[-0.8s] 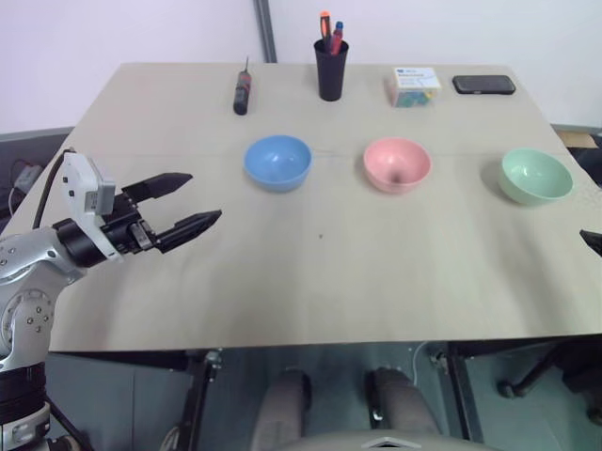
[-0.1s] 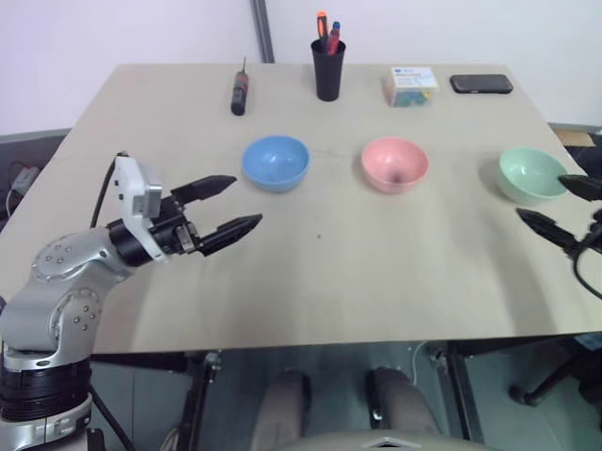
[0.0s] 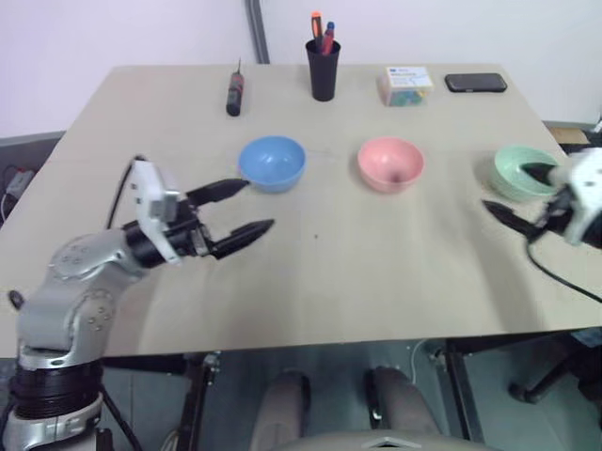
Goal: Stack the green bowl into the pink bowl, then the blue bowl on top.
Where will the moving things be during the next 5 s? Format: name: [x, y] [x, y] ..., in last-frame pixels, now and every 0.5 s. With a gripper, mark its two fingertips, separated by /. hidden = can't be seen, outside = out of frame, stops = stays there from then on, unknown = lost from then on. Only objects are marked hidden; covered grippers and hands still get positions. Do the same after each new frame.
pink bowl: [390, 163] [389, 163] [379, 158] [365, 149] [364, 147] [367, 147] [386, 136] [394, 187] [398, 208] stops
green bowl: [529, 172] [529, 172] [529, 172] [530, 171] [525, 169] [518, 166] [526, 169] [528, 171] [531, 172] [530, 170] [508, 161]
blue bowl: [272, 163] [269, 163] [269, 163] [270, 163] [265, 164] [260, 164] [265, 163] stops
left gripper: [250, 181]/[275, 221] [266, 193]/[292, 232] [262, 195]/[289, 234] [258, 198]/[286, 236] [251, 202]/[281, 239] [239, 210]/[273, 245] [244, 204]/[277, 241] [248, 194]/[278, 229] [276, 190]/[296, 235] [296, 195]/[310, 245] [293, 195]/[310, 243]
right gripper: [482, 200]/[520, 166] [388, 198]/[407, 162] [385, 188]/[397, 173] [383, 179]/[387, 172] [368, 170]/[373, 154] [363, 170]/[368, 160] [372, 176]/[374, 167] [374, 239]/[380, 205] [438, 217]/[462, 187] [491, 177]/[512, 163] [477, 178]/[488, 165]

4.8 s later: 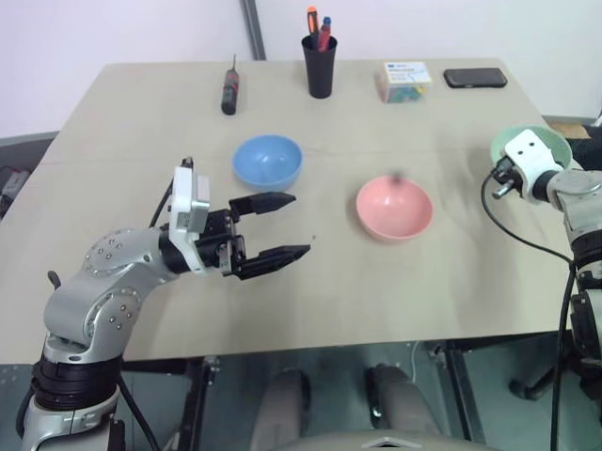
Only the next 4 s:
pink bowl: [393, 208] [398, 206] [403, 204] [407, 204] [413, 205] [420, 206] [418, 206] stops
green bowl: [530, 154] [474, 172] [417, 189] [408, 194] [415, 196] [422, 196] [420, 197] [418, 199] [416, 199]
blue bowl: [267, 163] [269, 163] [271, 163] [275, 162] [296, 152] [326, 136] [386, 143] [410, 179] [418, 193]
left gripper: [296, 198]/[311, 247] [289, 191]/[307, 236] [281, 184]/[303, 225] [268, 166]/[288, 202] [288, 157]/[300, 187] [324, 150]/[332, 173] [345, 153]/[357, 175] [317, 158]/[335, 190] [270, 183]/[294, 217]
right gripper: [499, 168]/[508, 160] [445, 192]/[458, 174] [392, 215]/[408, 188] [368, 217]/[392, 173] [378, 220]/[406, 176] [408, 232]/[442, 191] [435, 246]/[473, 211] [449, 259]/[483, 225] [474, 272]/[505, 238]

